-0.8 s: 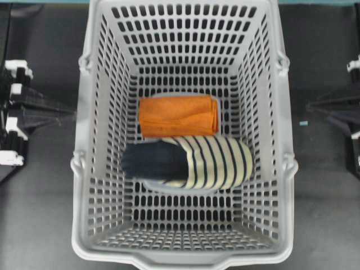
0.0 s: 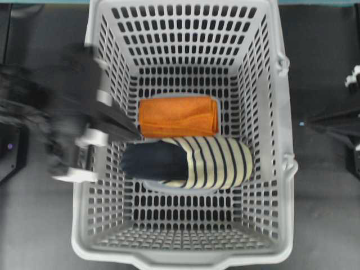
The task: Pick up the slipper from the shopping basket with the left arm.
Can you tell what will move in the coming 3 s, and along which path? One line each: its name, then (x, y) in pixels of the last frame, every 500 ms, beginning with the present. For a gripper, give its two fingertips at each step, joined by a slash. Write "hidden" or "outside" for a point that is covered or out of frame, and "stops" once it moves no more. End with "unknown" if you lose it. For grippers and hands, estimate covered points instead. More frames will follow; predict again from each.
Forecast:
navy and cream striped slipper: (187, 162) (187, 162) (186, 162) (184, 163) (180, 158) (181, 147) (183, 146)
left gripper: (139, 134)/(138, 138) (170, 125)/(165, 168) (184, 127)/(179, 181) (188, 137)/(184, 183) (186, 137)/(183, 174) (187, 125)/(184, 166) (189, 124)/(186, 166)
right gripper: (307, 122)/(307, 125) (308, 128)/(308, 132) (309, 131)/(309, 134) stops

